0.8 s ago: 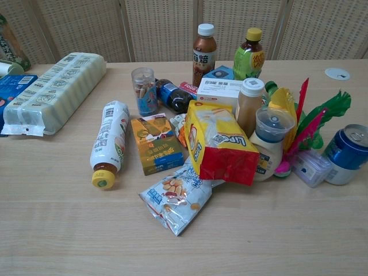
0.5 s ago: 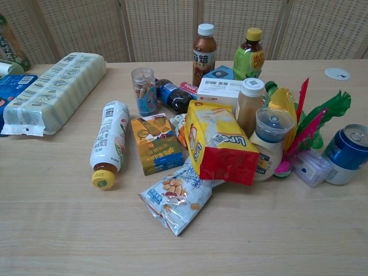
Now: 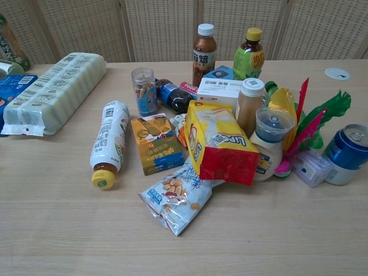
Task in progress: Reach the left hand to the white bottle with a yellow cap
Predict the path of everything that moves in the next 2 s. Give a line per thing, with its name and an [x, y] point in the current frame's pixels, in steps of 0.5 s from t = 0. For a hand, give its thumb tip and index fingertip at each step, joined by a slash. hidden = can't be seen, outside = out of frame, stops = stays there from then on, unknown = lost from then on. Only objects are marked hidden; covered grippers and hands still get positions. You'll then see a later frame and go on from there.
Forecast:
white bottle with yellow cap: [110, 142] [110, 142] [119, 142] [126, 144] [123, 150]
left robot hand: outside [46, 152]/[86, 97] [84, 152]/[112, 113] [113, 153]/[133, 128] [110, 160]/[132, 137]

